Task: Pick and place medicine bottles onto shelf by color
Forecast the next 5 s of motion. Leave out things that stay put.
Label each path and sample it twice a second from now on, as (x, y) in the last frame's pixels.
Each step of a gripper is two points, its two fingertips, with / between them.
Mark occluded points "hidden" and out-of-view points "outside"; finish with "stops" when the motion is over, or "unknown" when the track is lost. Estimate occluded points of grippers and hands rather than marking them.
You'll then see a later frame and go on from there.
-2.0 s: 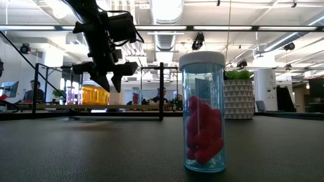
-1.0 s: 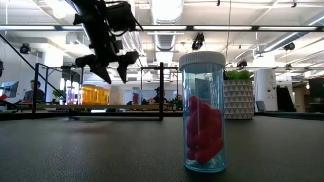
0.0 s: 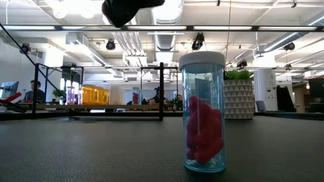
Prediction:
blue medicine bottle with red pills: (204, 112) (204, 112) (204, 112) (203, 111) (202, 110) (202, 68) (171, 62) (140, 76) (137, 85) (134, 95) (134, 96)
left gripper: (165, 2)/(163, 0) (209, 3)/(188, 0) (237, 31)/(198, 62) (226, 56)/(198, 76) (216, 80)/(198, 91) (212, 46)/(198, 57) (175, 49)/(172, 54) (138, 71)/(144, 70) (134, 81)/(141, 81) (130, 92)/(137, 93) (129, 93)/(136, 93)

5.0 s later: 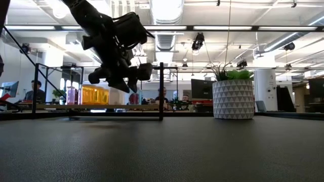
left gripper: (129, 93)/(136, 93) (132, 93)/(139, 93) (132, 93)/(139, 93) (132, 92)/(141, 92) (131, 92)/(142, 91) (131, 73)/(140, 70) (131, 27)/(134, 20) outside outside outside outside
right gripper: outside outside outside outside outside outside outside (238, 10)/(246, 0) (242, 20)/(249, 3) (251, 40)/(260, 20) (258, 49)/(268, 29)

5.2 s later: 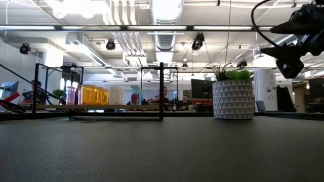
left gripper: outside outside outside (99, 4)/(96, 0) (91, 15)/(87, 4) (88, 24)/(84, 12) (81, 14)/(73, 2) (80, 12)/(73, 0) (81, 13)/(75, 0) (82, 14)/(76, 0) (82, 15)/(78, 0)
right gripper: (260, 51)/(270, 30) (258, 55)/(264, 37) stops

